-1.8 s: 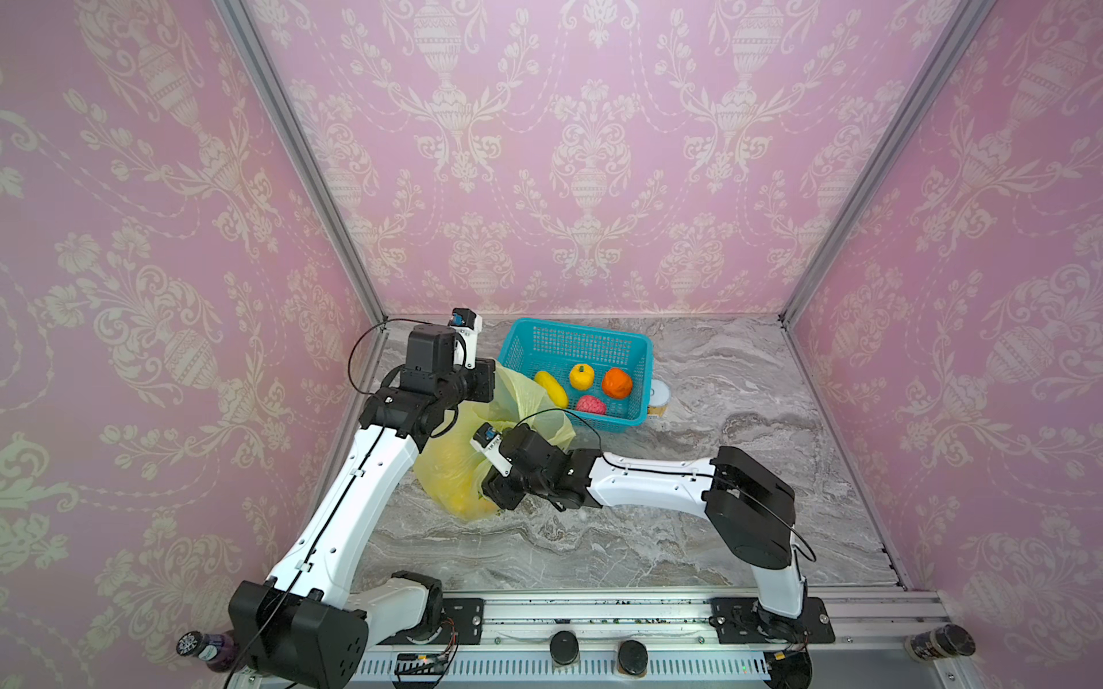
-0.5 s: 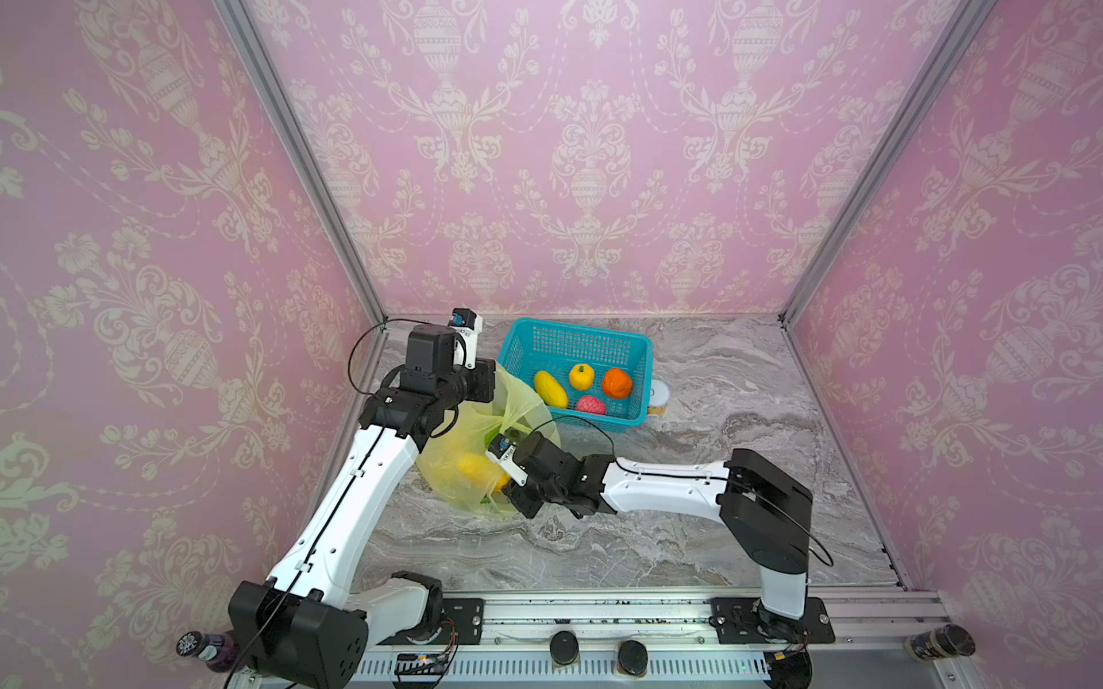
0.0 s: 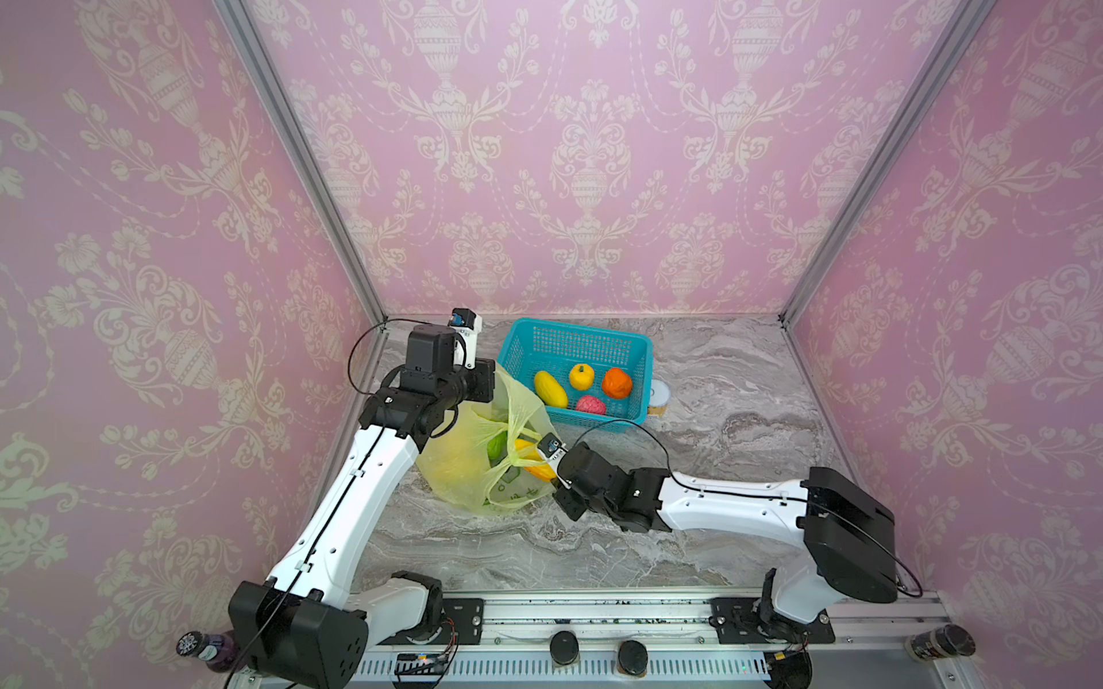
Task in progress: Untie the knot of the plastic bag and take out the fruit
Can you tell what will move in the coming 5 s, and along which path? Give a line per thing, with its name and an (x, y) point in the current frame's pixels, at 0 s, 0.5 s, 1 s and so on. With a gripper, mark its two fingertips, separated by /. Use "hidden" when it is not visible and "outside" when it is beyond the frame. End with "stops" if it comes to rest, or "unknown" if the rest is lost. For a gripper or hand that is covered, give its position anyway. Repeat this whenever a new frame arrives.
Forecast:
long orange-yellow mango: (534, 458) (577, 432) (617, 365) (585, 364) (567, 368) stops
robot's right gripper: (553, 481)/(561, 473) (589, 461)/(597, 453) (619, 394)/(628, 392) (579, 384)/(587, 382) (571, 395)/(592, 392) (589, 408)/(599, 401) (533, 507)/(535, 501) (522, 470)/(523, 469) (513, 454)/(528, 441) (462, 466)/(482, 440) (440, 512)/(441, 506)

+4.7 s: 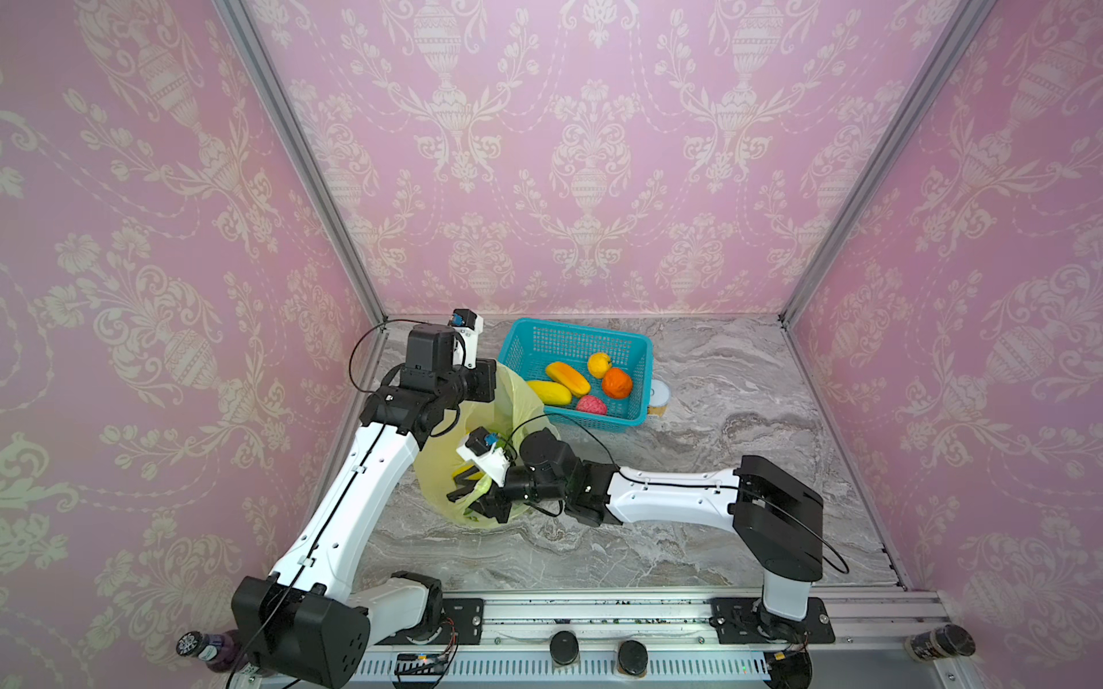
green round fruit: (498, 444) (496, 442) (493, 439) hidden hidden hidden hidden (521, 443) hidden hidden hidden
robot's right gripper: (449, 495)/(454, 481) (445, 518)/(448, 498) (499, 482)/(503, 475) (491, 462)/(507, 443) (465, 447)/(493, 425) (473, 439)/(486, 430) (485, 439)/(500, 428) (526, 446)/(540, 433) (602, 375)/(618, 371) (585, 387)/(600, 385) (591, 388)/(622, 384)

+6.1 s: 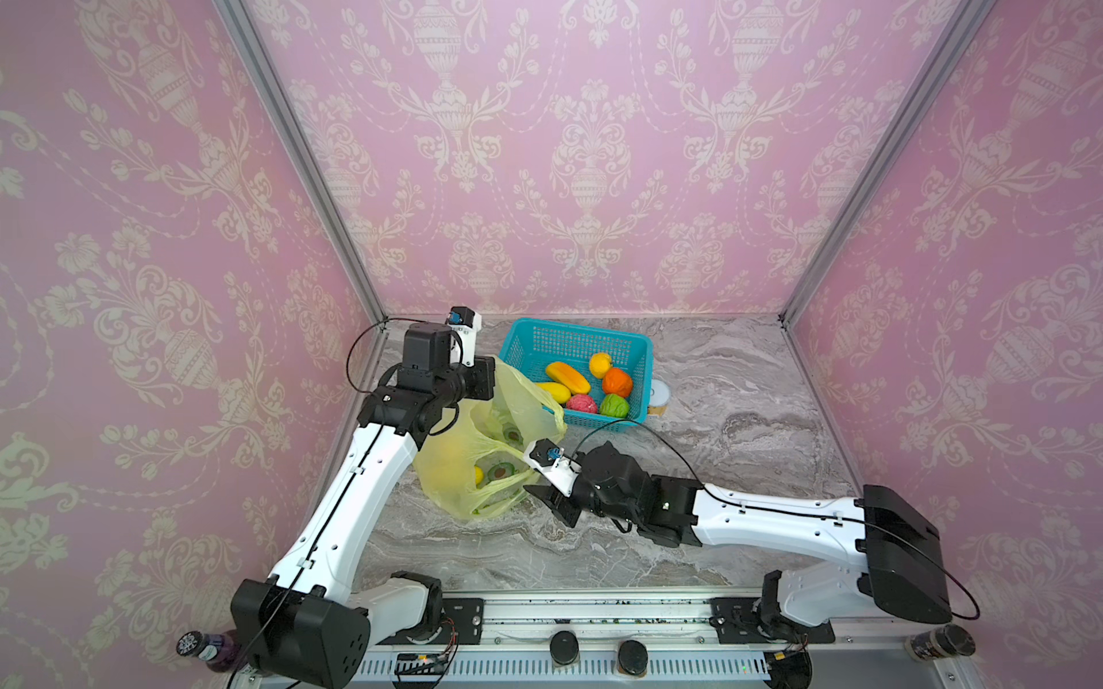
yellow-green plastic bag: (486, 444) (486, 444) (486, 443) (486, 443) (472, 440) (451, 438) (448, 438) (449, 438) (450, 438) (461, 428) (477, 424)
oblong yellow fruit: (474, 477) (474, 477) (474, 477) (474, 477) (470, 469) (454, 481) (448, 491) (448, 491) (448, 491) (455, 491) (465, 496)
robot's left gripper: (493, 366)/(494, 366) (493, 366)/(494, 366) (495, 365)/(496, 365) (495, 364)/(496, 364) (480, 361)/(482, 361) (415, 350)/(416, 350) (416, 353)/(417, 353) (418, 352)/(419, 352) (424, 352)/(425, 352) (428, 350)/(429, 350) (447, 334)/(448, 333)
robot's right gripper: (524, 487)/(533, 470) (521, 453)/(527, 448) (523, 452)/(530, 445) (524, 469)/(544, 446) (490, 440)/(490, 440) (481, 430)/(486, 426) (476, 456)/(504, 436) (482, 456)/(517, 440) (468, 460)/(482, 452) (470, 489)/(471, 489) (499, 522)/(499, 521)

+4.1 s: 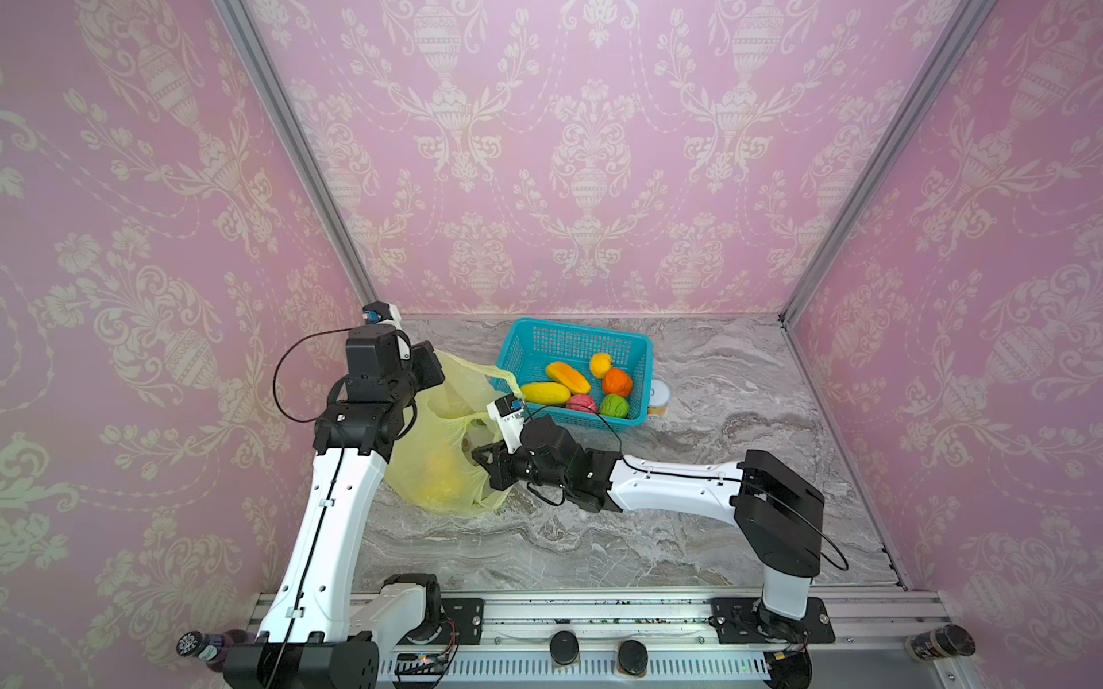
yellow-green plastic bag: (450, 438) (464, 426) (481, 430) (495, 448) (498, 448) (498, 448) (496, 448) stops
oblong yellow fruit: (448, 491) (457, 491) (469, 501) (479, 517) (479, 517) (479, 517) (479, 517) (478, 517) (473, 514) (466, 510) (464, 508)
round yellow-orange fruit: (439, 465) (444, 466) (459, 472) (479, 483) (481, 486) (481, 486) (481, 486) (480, 486) (476, 487) stops
robot's left gripper: (425, 353)/(426, 352) (429, 337)/(430, 336) (456, 349)/(457, 349) (477, 375)/(478, 375) (482, 373)/(483, 373) (488, 366)/(489, 365) stops
robot's right gripper: (472, 454)/(474, 453) (471, 488)/(471, 487) (503, 534)/(503, 533) (504, 579)/(505, 543) (563, 524)/(577, 482) (548, 470)/(557, 456) (518, 481)/(532, 461) (501, 493)/(522, 465) (496, 512)/(518, 481) (502, 505)/(509, 496) (486, 510)/(501, 485)

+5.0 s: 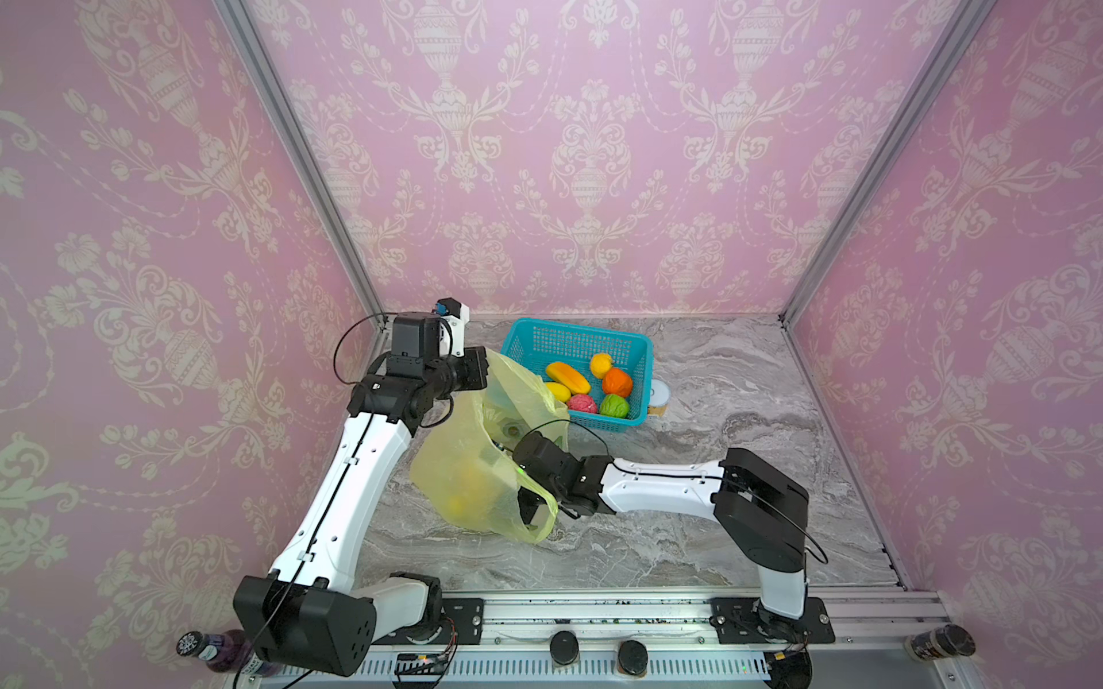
oblong yellow fruit: (464, 508) (463, 501) (465, 493) (508, 471) (575, 418) (589, 370) (574, 371) stops
robot's right gripper: (486, 510)/(501, 485) (458, 516)/(475, 484) (472, 509)/(475, 502) (511, 497)/(515, 490) (587, 430)/(594, 423) (584, 373)/(591, 372) (573, 371)/(584, 369) (589, 376)/(615, 369) (546, 467)/(552, 455) (517, 481)/(523, 470) (479, 484)/(496, 465)

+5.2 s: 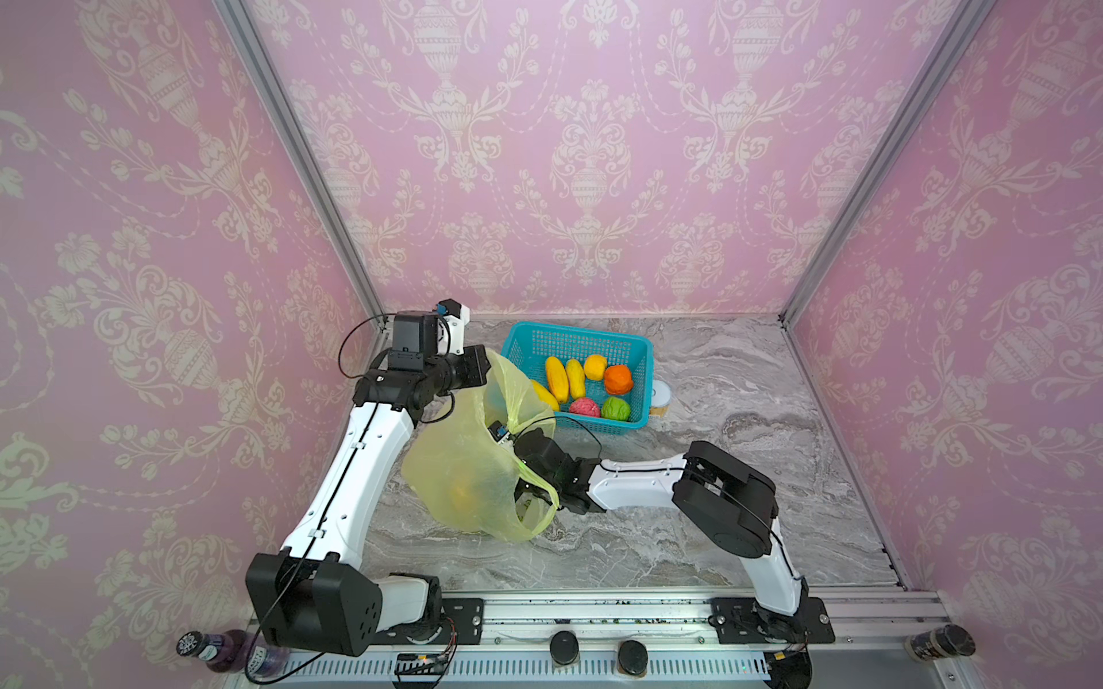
yellow-green plastic bag: (479, 450) (472, 448) (469, 446) (470, 447) (465, 449) (457, 448) (455, 444) stops
round yellow-orange fruit: (465, 493) (448, 479) (447, 474) (455, 474) (494, 470) (561, 433) (597, 398) (595, 385) stops
robot's left gripper: (491, 361)/(492, 361) (499, 359)/(500, 358) (507, 358)/(508, 358) (500, 360)/(501, 360) (479, 363)/(481, 363) (445, 360)/(446, 360) (460, 354)/(461, 353) (480, 355)/(480, 355) (494, 352)/(495, 352) (478, 362)/(501, 358) (383, 358)/(436, 341)
robot's right gripper: (469, 486)/(490, 463) (448, 499)/(470, 472) (435, 485)/(455, 461) (455, 484)/(465, 473) (488, 485)/(498, 472) (550, 452)/(562, 436) (600, 396)/(615, 392) (585, 379)/(600, 377) (580, 384)/(603, 380) (600, 367)/(636, 363) (664, 357)/(709, 360)

